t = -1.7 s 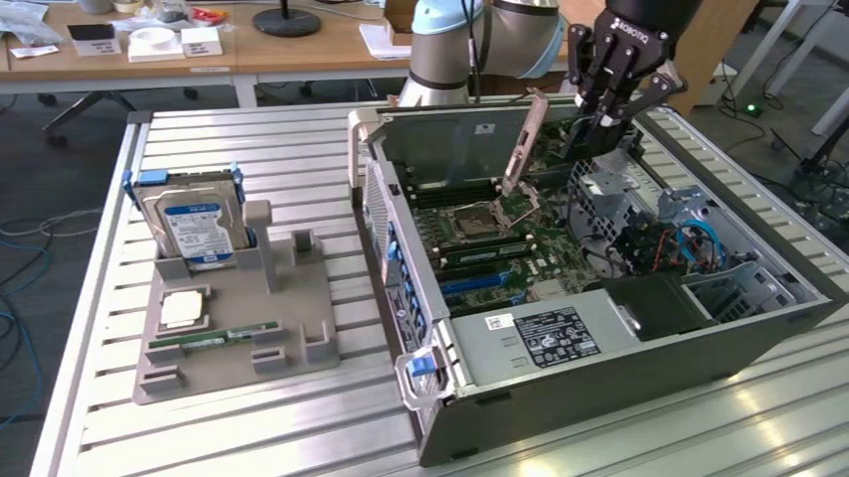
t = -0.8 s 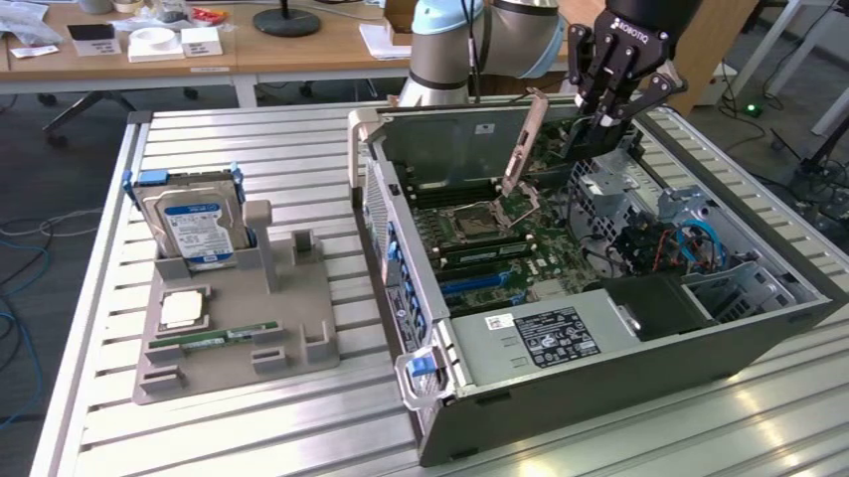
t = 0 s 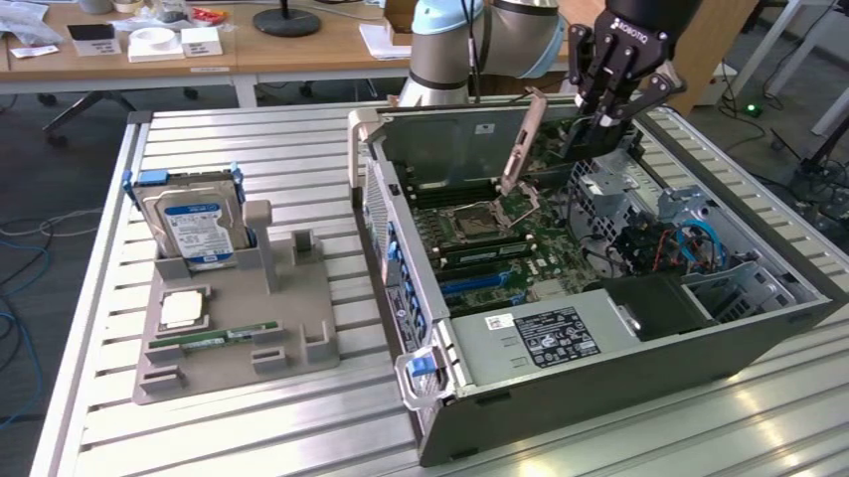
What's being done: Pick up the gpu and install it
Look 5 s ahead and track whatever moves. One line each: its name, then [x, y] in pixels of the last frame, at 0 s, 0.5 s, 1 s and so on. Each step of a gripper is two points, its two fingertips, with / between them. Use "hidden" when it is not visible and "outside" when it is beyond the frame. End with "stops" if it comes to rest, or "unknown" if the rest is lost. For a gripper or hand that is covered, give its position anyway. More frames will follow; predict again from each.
graphics card with metal bracket: [565, 143] [564, 143] [562, 142] [560, 143] [558, 147] [555, 153] [552, 158] [550, 163] [547, 168] [543, 174] [539, 180]
gripper: [579, 131]/[589, 140] [579, 132]/[588, 141] [578, 132]/[587, 141] [578, 132]/[587, 141] [576, 137]/[584, 146] [573, 143]/[581, 152] [569, 149]/[577, 158] [567, 153]/[575, 162] [564, 158]/[572, 167] [561, 164]/[568, 173] [557, 168]/[565, 178]

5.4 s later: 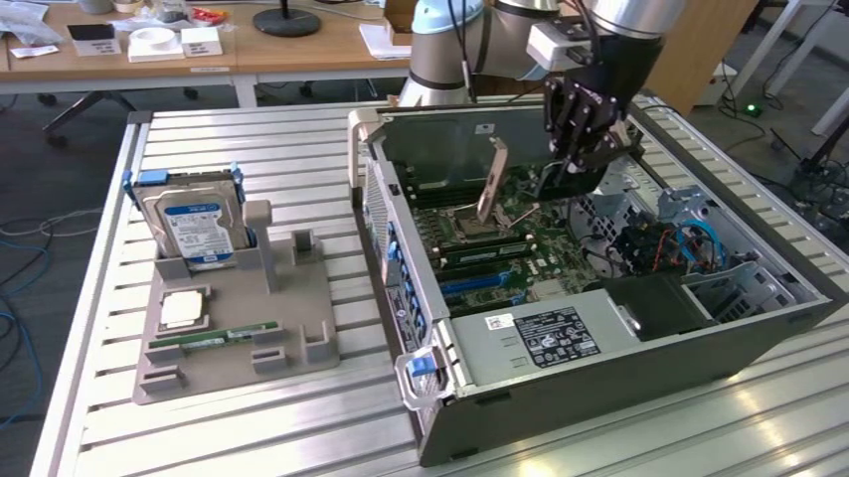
graphics card with metal bracket: [536, 184] [532, 190] [528, 196] [527, 198] [526, 200] [524, 203] [520, 208] [515, 213] [510, 218] [507, 221] [504, 224]
gripper: [554, 174]/[561, 183] [550, 180]/[557, 189] [546, 185]/[553, 194] [545, 186]/[552, 196] [546, 190]/[553, 199] [546, 194]/[552, 204] [539, 199]/[545, 209] [534, 203]/[540, 212] [529, 208]/[535, 218] [524, 212]/[530, 222] [522, 214]/[528, 224]

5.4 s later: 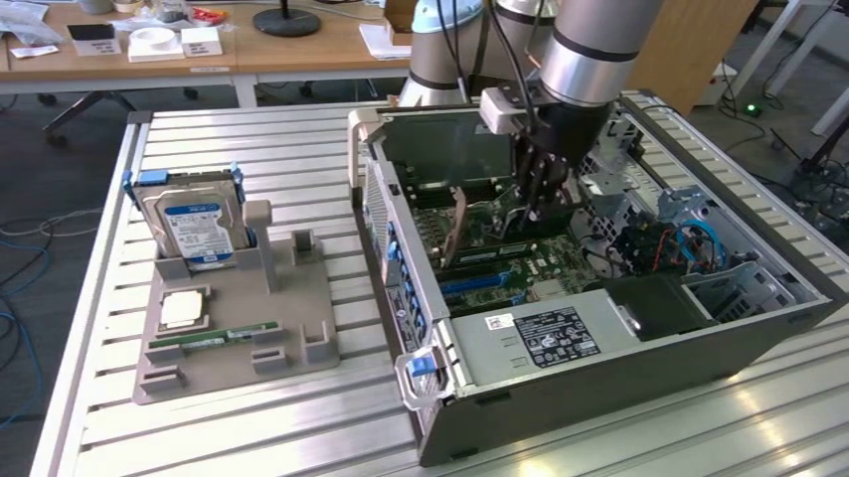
graphics card with metal bracket: [501, 227] [500, 231] [498, 234] [496, 236] [493, 239] [491, 242] [491, 243] [489, 246] [486, 248] stops
gripper: [520, 218]/[526, 228] [517, 223]/[523, 232] [515, 224]/[520, 234] [511, 226]/[517, 236] [509, 230]/[515, 239] [506, 231]/[511, 241] [506, 234]/[511, 243] [504, 236]/[509, 246] [502, 238]/[507, 248] [499, 240]/[504, 250] [497, 243]/[502, 253]

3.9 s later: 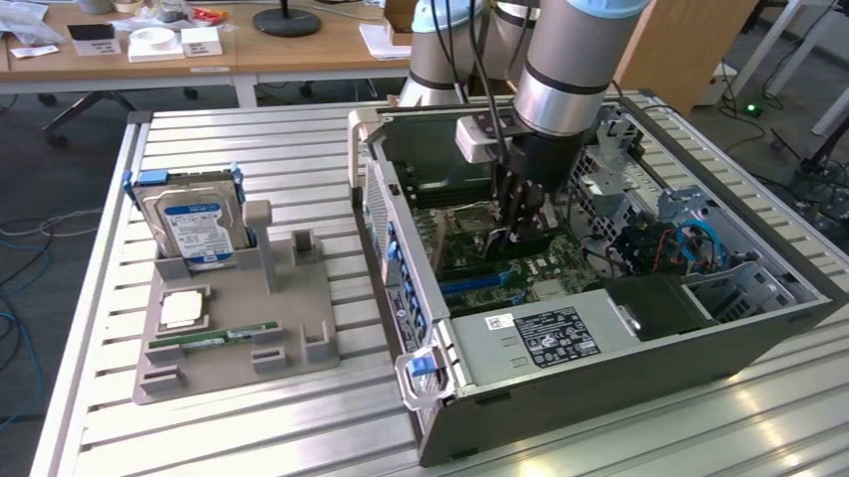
gripper: [502, 238]/[507, 248] [500, 239]/[505, 249] [497, 242]/[503, 252] [495, 244]/[500, 254] [493, 245]/[498, 255] stops

